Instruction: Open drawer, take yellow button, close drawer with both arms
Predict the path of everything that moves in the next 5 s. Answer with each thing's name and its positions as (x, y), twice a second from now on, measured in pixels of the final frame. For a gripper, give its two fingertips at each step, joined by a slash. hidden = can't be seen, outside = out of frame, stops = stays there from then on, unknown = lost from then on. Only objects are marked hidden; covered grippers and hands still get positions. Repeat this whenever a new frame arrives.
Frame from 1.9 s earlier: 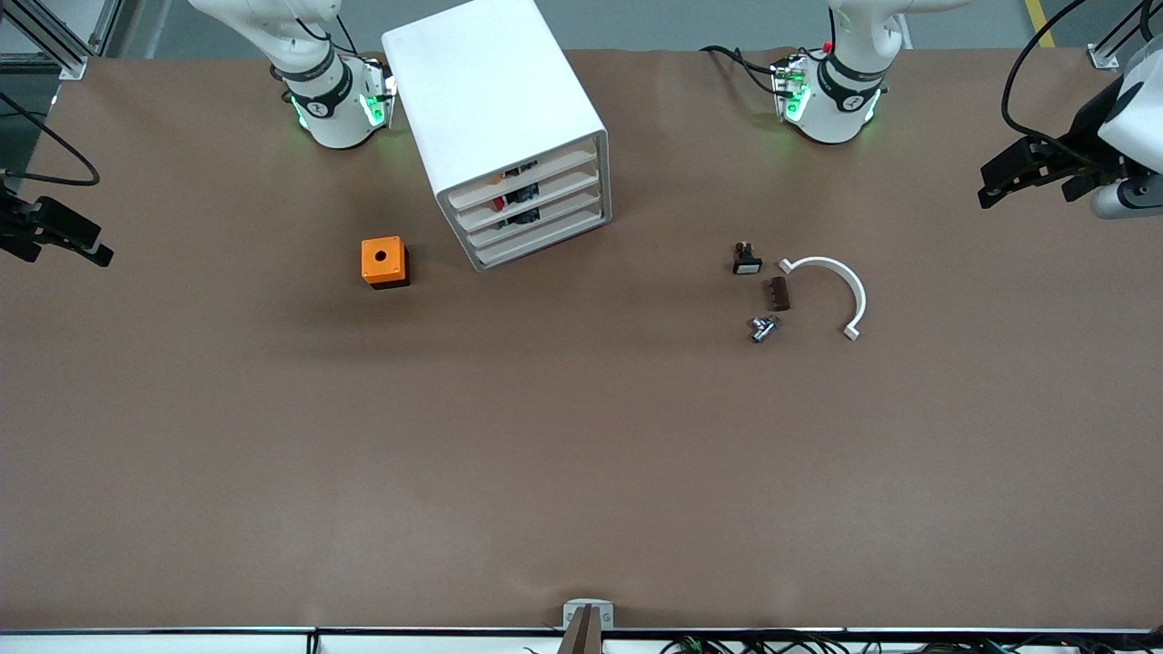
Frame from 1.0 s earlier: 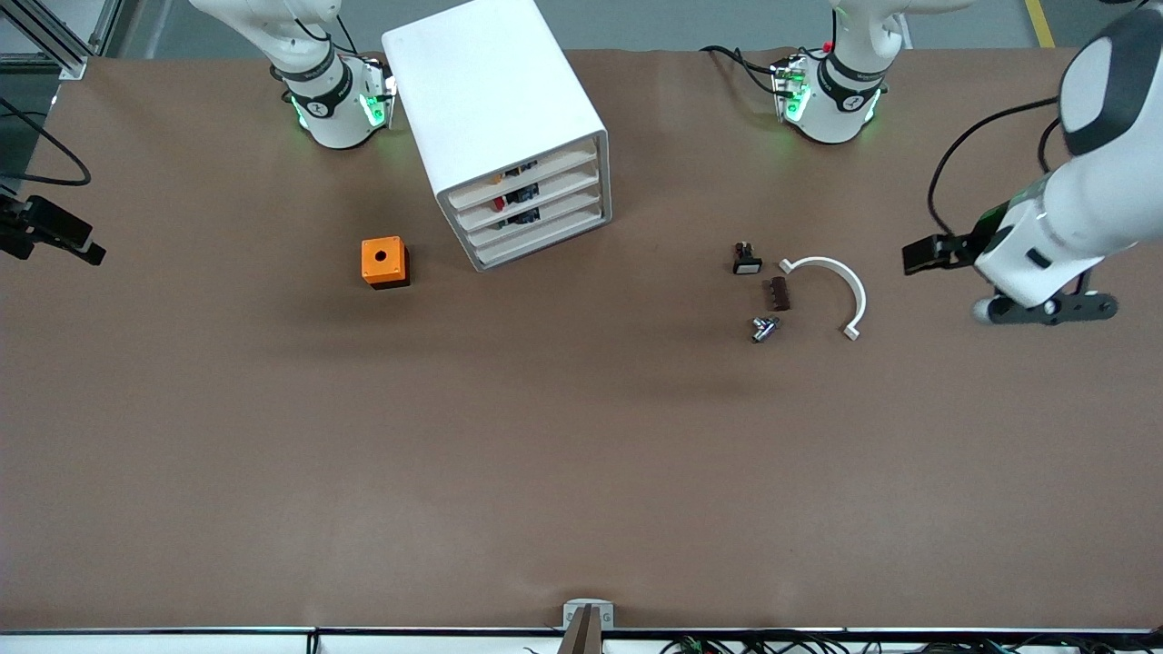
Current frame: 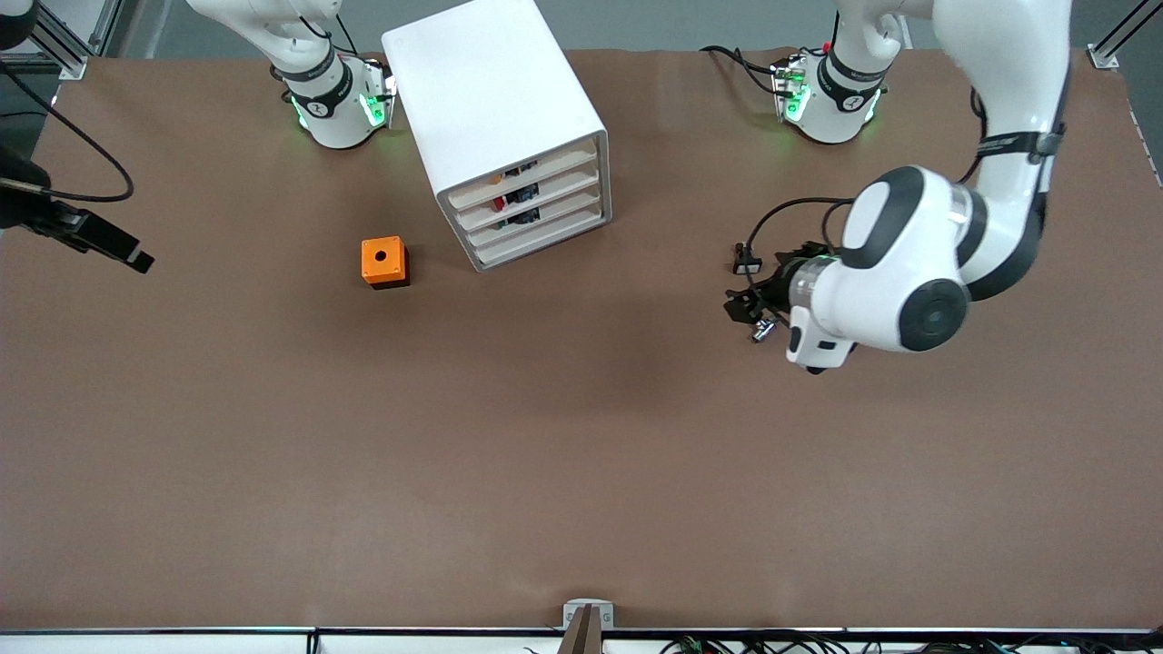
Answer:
white top drawer: (496, 111) (496, 111) (496, 111) (496, 111) (496, 111) (496, 111) (505, 127) (535, 186) (532, 193) stops
yellow push button with black body: (514, 173) (514, 173) (514, 173) (514, 173) (514, 173) (514, 173) (523, 185) (552, 229) (546, 238) stops
robot's left gripper: (729, 294)/(773, 258) (646, 299)/(676, 255) (607, 280)/(611, 230) (569, 239)/(560, 196) (550, 209)/(541, 181) (540, 183)/(535, 166) (541, 177)/(539, 171) (584, 246)/(583, 240) (597, 260)/(595, 252) (637, 294)/(635, 259) (706, 325)/(707, 282)
robot's right gripper: (92, 247)/(148, 266) (166, 248)/(211, 277) (263, 248)/(294, 290) (304, 245)/(327, 293) (348, 235)/(372, 285) (376, 234)/(398, 286) (397, 228)/(421, 279) (435, 218)/(460, 268) (495, 216)/(525, 261) (519, 212)/(551, 252) (530, 225)/(560, 264)

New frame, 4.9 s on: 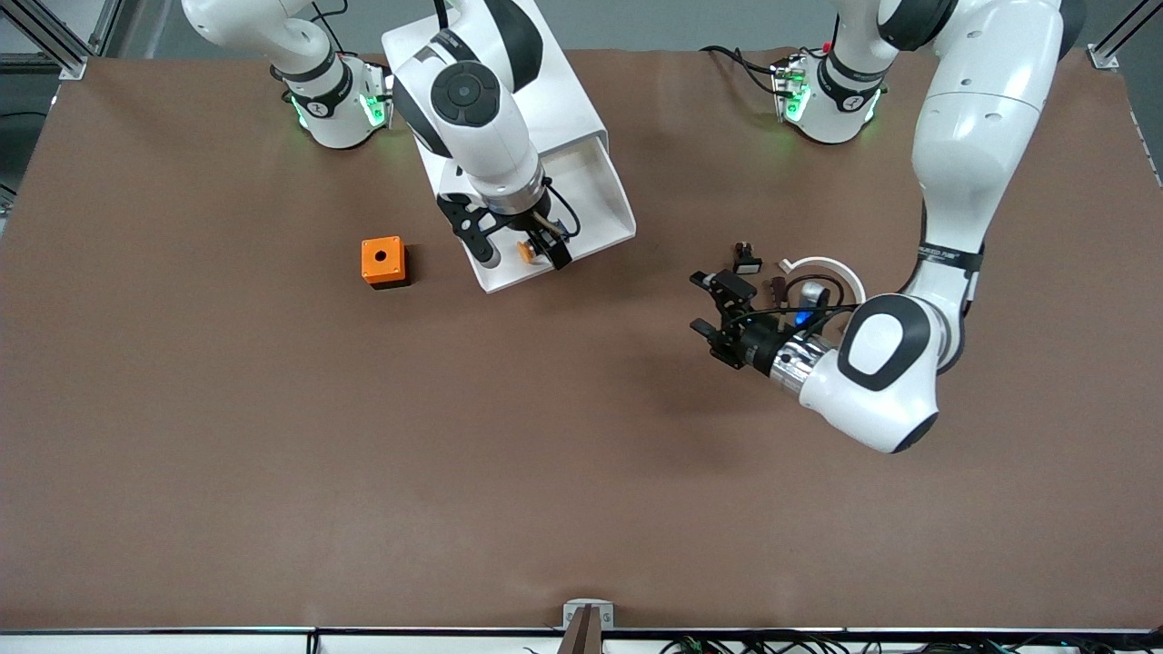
white top drawer: (531, 196) (531, 196) (531, 196) (531, 196) (531, 196) (531, 196) (531, 196) (521, 174) (507, 137) (502, 125) (497, 112)
yellow push button with black body: (543, 245) (543, 247) (543, 245) (463, 275) (332, 326) (282, 363) (259, 393) (273, 403) stops
robot's left gripper: (693, 319)/(693, 276) (734, 340)/(737, 290) (713, 335)/(729, 280) (713, 329)/(746, 279) (693, 325)/(745, 299) (650, 317)/(707, 307) (586, 290)/(637, 270) (554, 250)/(602, 229) (531, 211)/(578, 189) (520, 195)/(567, 175) (579, 275)/(624, 244)
robot's right gripper: (528, 223)/(558, 263) (532, 233)/(557, 265) (537, 240)/(550, 257) (465, 265)/(482, 281) (327, 324)/(348, 335) (230, 368)/(252, 370) (251, 396)/(271, 396) (264, 406)/(283, 406) (254, 409)/(286, 410) (199, 414)/(250, 415) (140, 384)/(200, 383)

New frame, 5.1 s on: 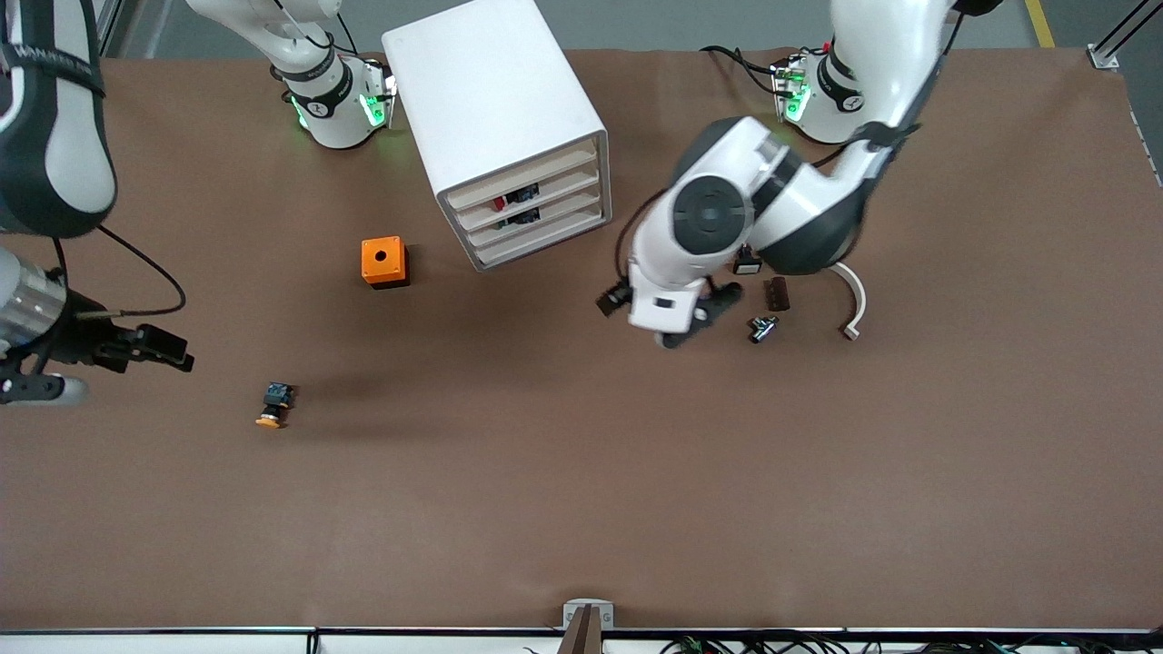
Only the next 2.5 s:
robot's left gripper: (613, 301)/(659, 267) (745, 320)/(798, 285) (934, 286)/(1001, 260) (989, 240)/(1067, 226) (988, 200)/(1065, 187) (966, 188)/(1044, 179)
robot's right gripper: (127, 367)/(188, 367) (82, 304)/(149, 304) (63, 262)/(131, 263) (52, 252)/(123, 255) stops

